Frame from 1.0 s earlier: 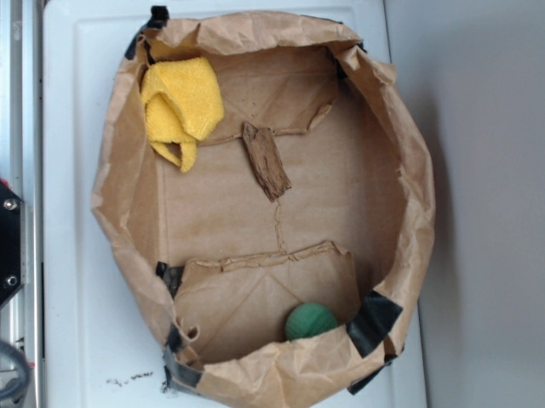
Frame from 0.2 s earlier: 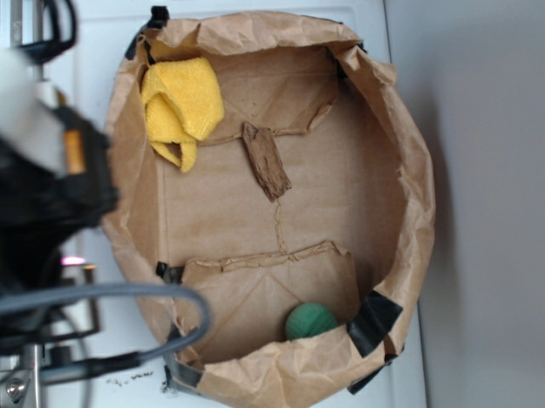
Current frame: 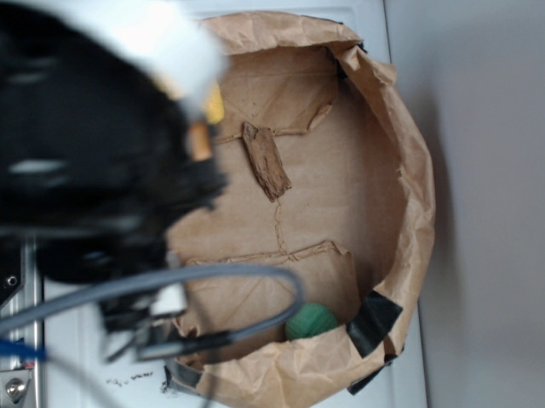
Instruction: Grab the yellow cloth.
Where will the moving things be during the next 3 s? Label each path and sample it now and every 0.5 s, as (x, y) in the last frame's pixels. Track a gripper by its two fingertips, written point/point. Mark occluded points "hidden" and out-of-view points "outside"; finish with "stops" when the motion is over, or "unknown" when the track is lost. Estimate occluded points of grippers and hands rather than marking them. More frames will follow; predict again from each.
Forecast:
robot gripper: (81, 208)/(153, 204) (191, 137)/(263, 133) (215, 123)/(287, 119) (202, 118)/(259, 115) (190, 113)/(232, 111) (181, 108)/(206, 106) (181, 106)/(194, 105)

